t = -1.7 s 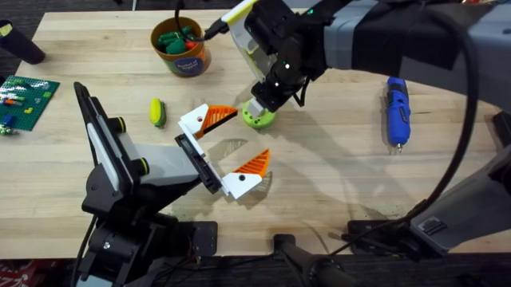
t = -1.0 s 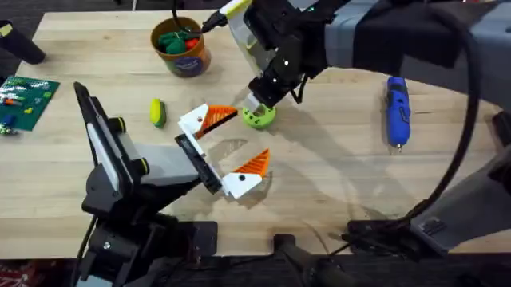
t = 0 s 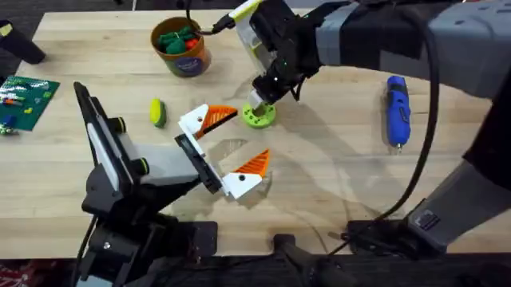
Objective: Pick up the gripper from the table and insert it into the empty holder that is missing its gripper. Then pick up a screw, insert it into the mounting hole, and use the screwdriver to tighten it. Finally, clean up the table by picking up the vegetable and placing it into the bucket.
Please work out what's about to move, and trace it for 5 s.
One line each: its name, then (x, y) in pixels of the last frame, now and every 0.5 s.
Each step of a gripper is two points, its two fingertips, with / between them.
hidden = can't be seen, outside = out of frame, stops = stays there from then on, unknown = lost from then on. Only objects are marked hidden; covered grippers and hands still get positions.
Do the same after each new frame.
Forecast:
small dark screw: hidden hidden hidden hidden hidden hidden hidden hidden (263, 74) (247, 65) hidden
robot's right gripper: (259, 100)/(270, 91) (259, 98)/(269, 91) (258, 99)/(268, 91) (260, 99)/(263, 96) (261, 97)/(261, 97) (261, 98)/(261, 98) (263, 92)/(263, 92) (270, 87)/(270, 87) (269, 64)/(269, 64) (228, 65)/(228, 65) (189, 110)/(189, 110)

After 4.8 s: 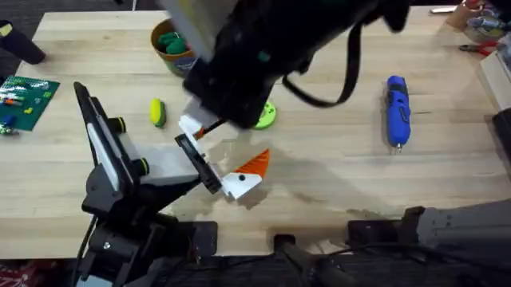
robot's right gripper: (202, 102)/(202, 102) (187, 109)/(187, 109) (187, 104)/(187, 104) (193, 100)/(193, 100) (193, 104)/(193, 104) (194, 111)/(194, 111) (195, 111)/(195, 111) (198, 107)/(198, 107) (198, 107)/(198, 107) (196, 109)/(196, 109) (197, 111)/(197, 111)

